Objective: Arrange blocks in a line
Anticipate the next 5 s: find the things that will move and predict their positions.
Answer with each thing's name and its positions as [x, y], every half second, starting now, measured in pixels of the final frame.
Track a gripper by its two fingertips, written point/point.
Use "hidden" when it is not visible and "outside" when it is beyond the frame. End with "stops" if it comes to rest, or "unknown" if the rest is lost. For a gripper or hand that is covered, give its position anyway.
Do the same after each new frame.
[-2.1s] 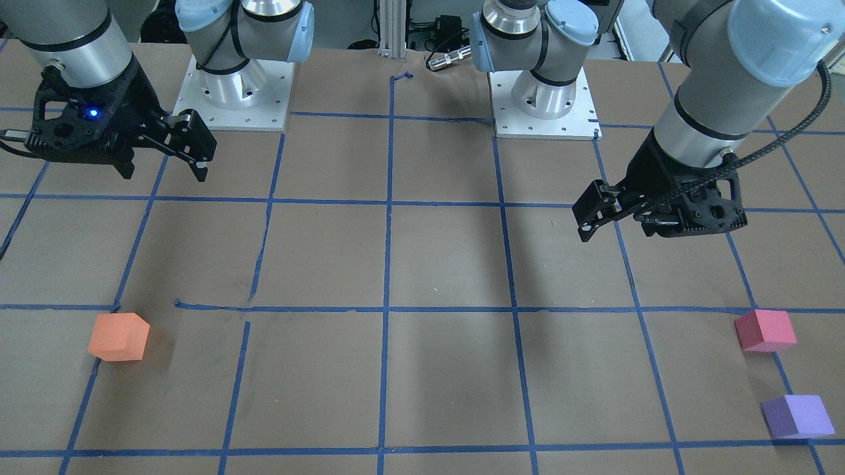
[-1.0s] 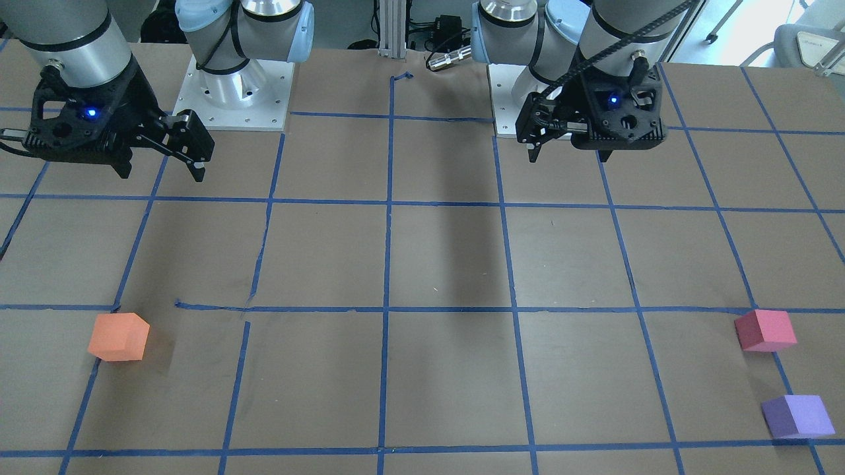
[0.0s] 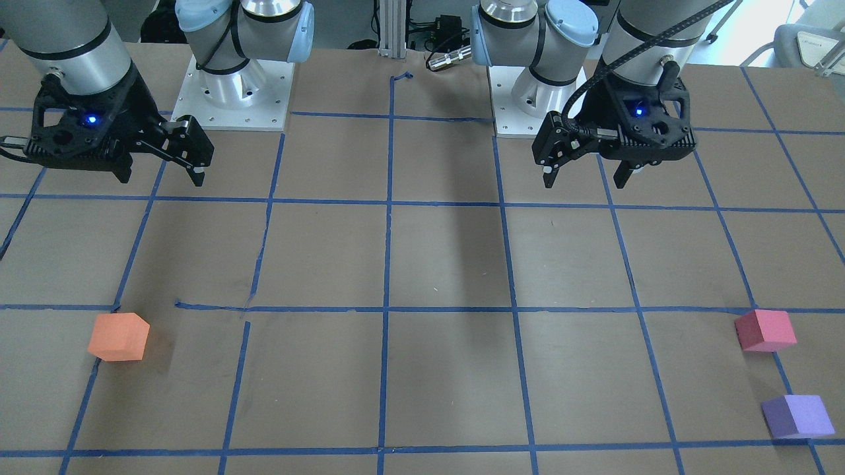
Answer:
orange block: [119, 336] [119, 336] [119, 336] [119, 336] [119, 336] [119, 336] [115, 337] [119, 329] [161, 319] [259, 330] [357, 341]
robot's right gripper: [198, 181]/[131, 178] [145, 201]/[77, 191] [104, 268]/[39, 258] [105, 316]/[41, 317] [122, 327]/[62, 335] [134, 333]/[78, 344] [140, 334]/[87, 345] [129, 335]/[97, 341] [185, 316]/[149, 317] [293, 334]/[259, 333] [377, 344]/[346, 341]

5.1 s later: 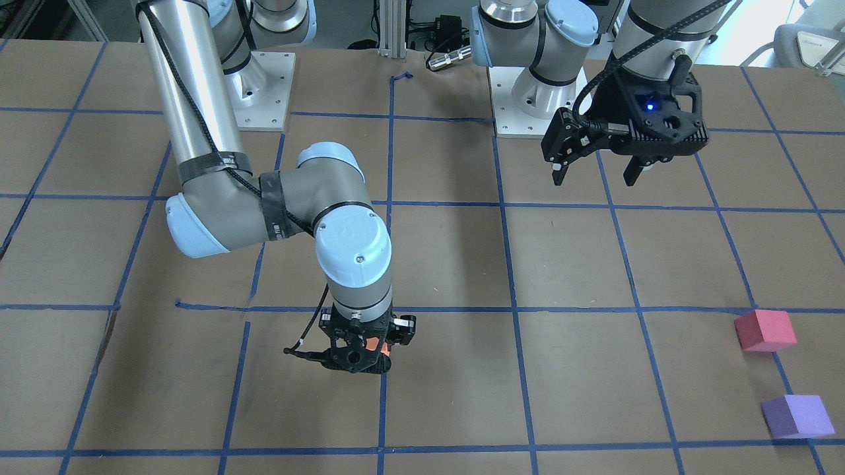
orange block: [371, 343] [404, 343] [416, 343] stops
robot's left gripper: [622, 183]/[557, 183] [623, 182]/[559, 182] [620, 186]/[556, 186] [617, 190]/[553, 190] [569, 250]/[515, 247] [545, 304]/[494, 305] [459, 329]/[406, 326] [453, 345]/[403, 336] [451, 345]/[401, 336] [450, 350]/[398, 340] [448, 350]/[397, 342]
robot's right gripper: [385, 343]/[354, 340] [421, 340]/[392, 337] [439, 347]/[395, 343] [431, 332]/[378, 327] [377, 293]/[316, 288] [284, 251]/[217, 252] [243, 226]/[178, 228] [243, 214]/[178, 215] [241, 195]/[177, 195] [241, 185]/[177, 186] [242, 181]/[179, 181]

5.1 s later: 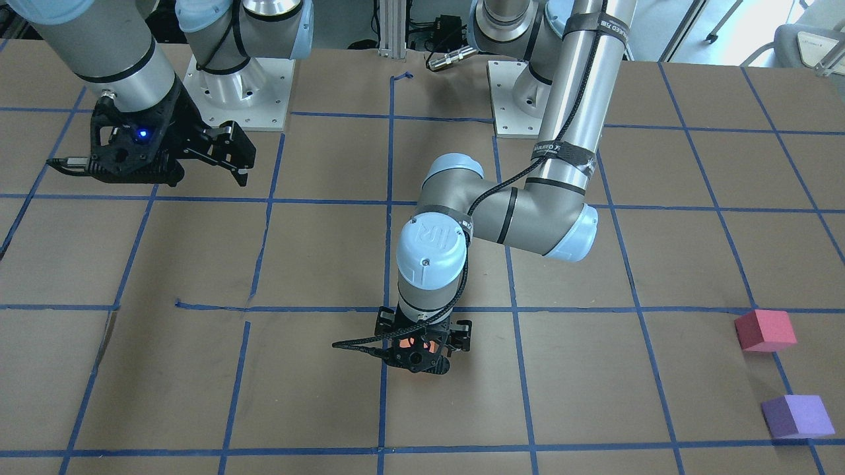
orange block: [417, 343] [417, 343] [419, 344] [440, 359] [476, 374] [595, 383] [715, 392] [784, 387] [803, 380] [803, 376] [798, 372]
robot's left gripper: [447, 350]/[397, 342] [441, 350]/[393, 341] [436, 350]/[397, 343] [433, 352]/[406, 348] [506, 387]/[476, 387] [615, 405]/[584, 404] [726, 401]/[693, 397] [799, 389]/[765, 385] [819, 381]/[787, 379] [816, 373]/[786, 372] [810, 373]/[782, 372]

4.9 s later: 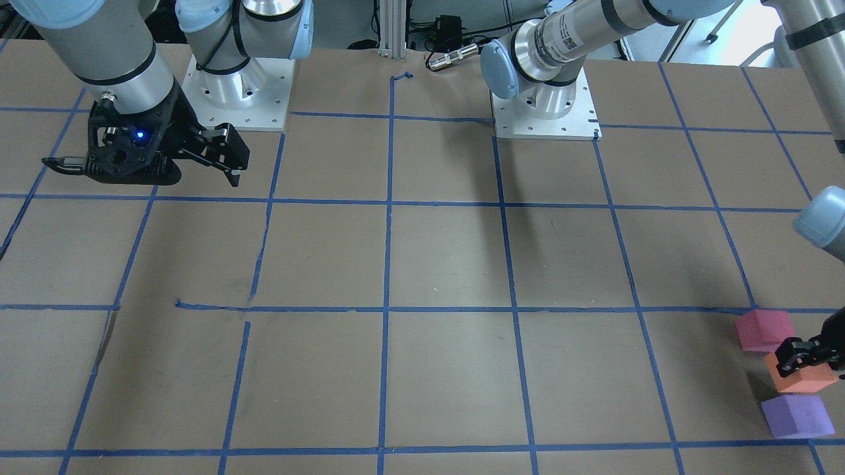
orange block: [799, 372] [791, 371] [783, 371] stops
robot's left gripper: [812, 373]/[783, 372] [800, 373]/[773, 373] [790, 373]/[763, 373] [786, 374]/[760, 373] [786, 372]/[760, 371] [787, 370]/[754, 369] [805, 367]/[757, 366] [833, 357]/[780, 354] outside/[788, 287] outside/[783, 198] [795, 183]/[729, 174]
robot's right gripper: [234, 180]/[170, 179] [234, 181]/[170, 179] [229, 182]/[163, 180] [222, 178]/[154, 176] [221, 169]/[152, 167] [218, 168]/[150, 165] stops

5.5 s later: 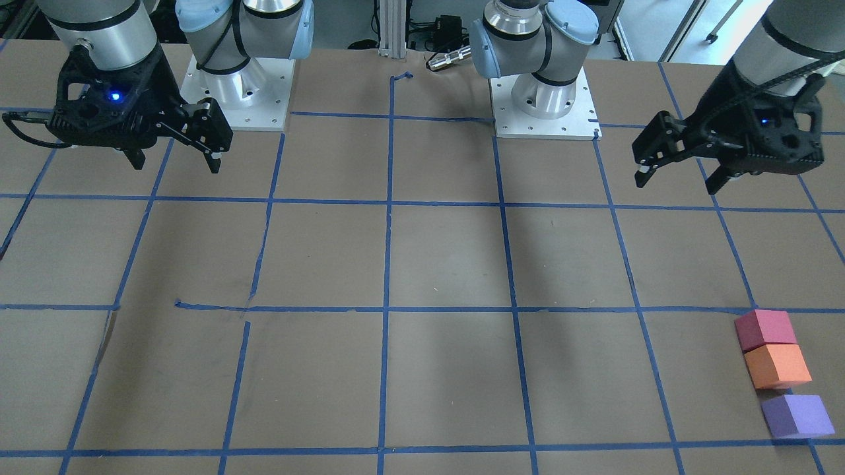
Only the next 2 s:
robot's left gripper: [705, 190]/[641, 184] [611, 190]/[548, 188] [581, 189]/[517, 184] [588, 189]/[523, 184] [595, 188]/[529, 184]

